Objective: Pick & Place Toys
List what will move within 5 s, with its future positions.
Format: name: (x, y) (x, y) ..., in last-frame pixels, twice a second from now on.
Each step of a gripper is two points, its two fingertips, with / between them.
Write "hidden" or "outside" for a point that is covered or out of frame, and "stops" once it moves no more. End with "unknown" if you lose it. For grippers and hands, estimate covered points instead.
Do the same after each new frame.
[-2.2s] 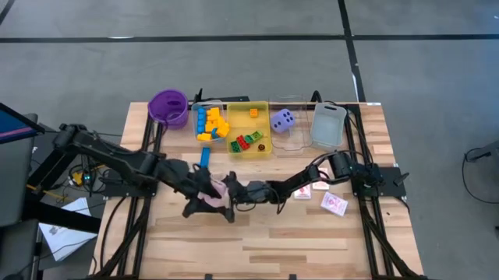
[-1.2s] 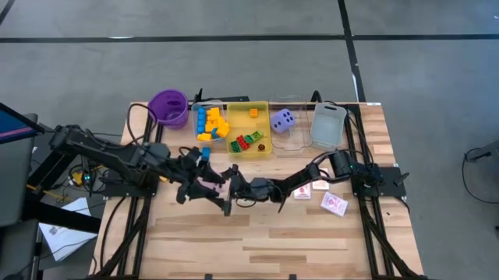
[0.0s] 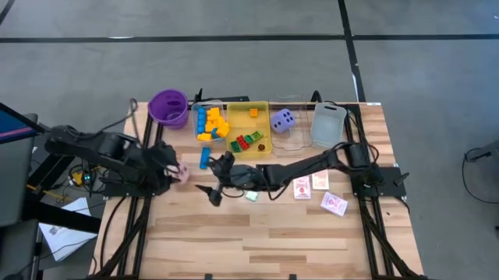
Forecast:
large pink die: (179, 173) (167, 146) (176, 138) (177, 139) (178, 139) (178, 138) (176, 137) (173, 140) (173, 148) (173, 151) (173, 154)
robot's left gripper: (179, 165)/(182, 180) (180, 181)/(184, 194) (181, 166)/(190, 176) (166, 139)/(180, 144) (163, 143)/(177, 143) (164, 139)/(178, 139) (161, 130)/(176, 129) (162, 137)/(177, 136) (171, 167)/(185, 167) (198, 187)/(207, 189) (202, 160)/(209, 167)
robot's right gripper: (196, 184)/(205, 164) (203, 196)/(208, 177) (205, 191)/(209, 172) (206, 187)/(209, 168) (210, 187)/(213, 168) (213, 188)/(216, 170) (213, 189)/(217, 170) (214, 193)/(217, 174) (214, 192)/(217, 174) (215, 192)/(218, 173) (223, 189)/(225, 169)

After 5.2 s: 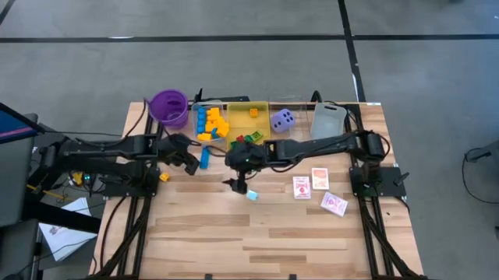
large pink die: (173, 155) (176, 159) (180, 161) (200, 175) (207, 181) (207, 181) (209, 182) (212, 183) (214, 182) stops
long blue brick: (205, 158) (205, 158) (207, 159) (218, 163) (222, 164) (222, 164) (222, 164) (223, 164) (225, 164) stops
robot's left gripper: (193, 156)/(202, 163) (169, 143)/(182, 148) (168, 159)/(181, 164) (194, 165)/(201, 171) (187, 163)/(194, 171) (178, 171)/(187, 180) (188, 178)/(196, 188) (198, 180)/(201, 192) (199, 171)/(202, 185) (198, 162)/(202, 176) (198, 162)/(201, 176)
robot's right gripper: (223, 182)/(226, 162) (224, 180)/(228, 159) (225, 180)/(228, 160) (233, 187)/(235, 167) (217, 193)/(218, 171) (211, 206)/(209, 185) (211, 195)/(211, 174) (214, 198)/(214, 177) (216, 199)/(216, 179) (220, 196)/(221, 176) (222, 192)/(225, 172)

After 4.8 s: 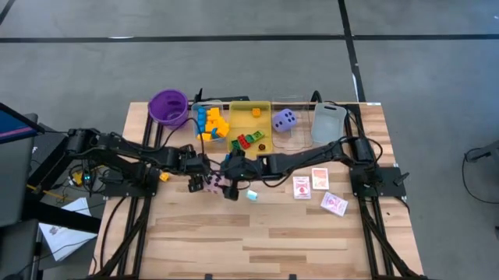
large pink die: (215, 182) (216, 182) (218, 183) (221, 183) (223, 184) (223, 184) (228, 184) stops
robot's left gripper: (198, 162)/(201, 176) (197, 162)/(201, 176) (199, 164)/(205, 176) (203, 171)/(209, 182) (205, 171)/(212, 182) (205, 171)/(212, 182) (211, 170)/(218, 181) (216, 166)/(223, 177) (215, 163)/(222, 175) (214, 161)/(221, 173) (203, 164)/(209, 176)
robot's right gripper: (216, 185)/(221, 165) (240, 193)/(245, 173) (248, 188)/(256, 170) (239, 190)/(245, 170) (237, 184)/(242, 168) (238, 189)/(242, 172) (240, 190)/(243, 171) (239, 192)/(242, 173) (230, 198)/(236, 180) (229, 198)/(237, 180) (231, 190)/(245, 176)

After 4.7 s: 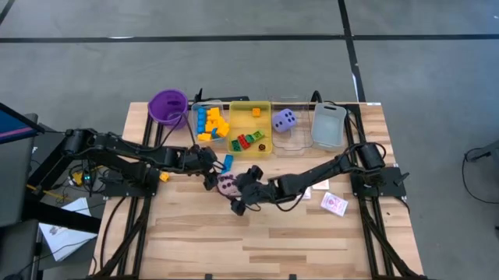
robot's left gripper: (213, 162)/(220, 174) (201, 172)/(206, 184) (212, 171)/(218, 183) (216, 162)/(223, 173) (217, 179)/(222, 190) stops
robot's right gripper: (226, 195)/(236, 177) (238, 192)/(253, 178) (246, 201)/(260, 187) (246, 199)/(258, 183) (244, 199)/(256, 183) (235, 203)/(247, 187) (240, 204)/(251, 188) (241, 200)/(251, 182) (232, 197)/(243, 180) (232, 196)/(242, 179) (234, 192)/(244, 174)

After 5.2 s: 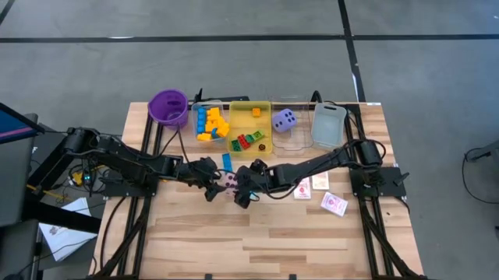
large pink die: (232, 185) (232, 184) (232, 184) (227, 182) (221, 175) (237, 146) (262, 130) (278, 131) (287, 136) (295, 141) (297, 140)
robot's left gripper: (220, 179)/(225, 189) (220, 178)/(226, 188) (221, 178)/(226, 188) (221, 175)/(225, 185) (210, 160)/(210, 171) (204, 157)/(204, 169) (210, 162)/(212, 175) (213, 165)/(215, 177) (213, 165)/(215, 177) (214, 162)/(216, 174) (214, 154)/(218, 165)
robot's right gripper: (234, 191)/(244, 174) (235, 195)/(244, 178) (234, 196)/(244, 181) (228, 190)/(238, 179) (221, 182)/(232, 171) (229, 153)/(242, 143) (262, 133)/(278, 125) (269, 129)/(285, 122) (278, 141)/(292, 132) (282, 145)/(298, 134) (265, 148)/(280, 132)

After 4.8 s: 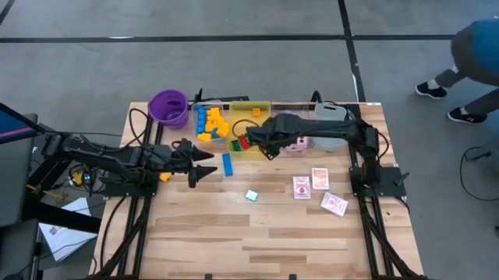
small light blue block: (252, 195) (252, 195) (252, 195) (252, 195) (252, 195) (252, 195) (252, 195) (251, 193) (249, 191) (248, 189) (235, 156)
robot's left gripper: (214, 156)/(218, 168) (214, 152)/(218, 163) (229, 166)/(230, 180) (241, 186)/(238, 201) (248, 188)/(246, 203) (258, 190)/(255, 205) (255, 187)/(252, 201) (253, 194)/(249, 207) (250, 201)/(248, 207) (252, 187)/(250, 195) (233, 154)/(234, 162)
robot's right gripper: (277, 145)/(292, 132) (252, 165)/(266, 147) (257, 195)/(272, 180) (258, 198)/(273, 185) (257, 195)/(273, 183) (257, 195)/(273, 183) (258, 197)/(273, 184) (258, 197)/(273, 184) (257, 195)/(272, 183) (255, 189)/(270, 176) (252, 181)/(266, 166)

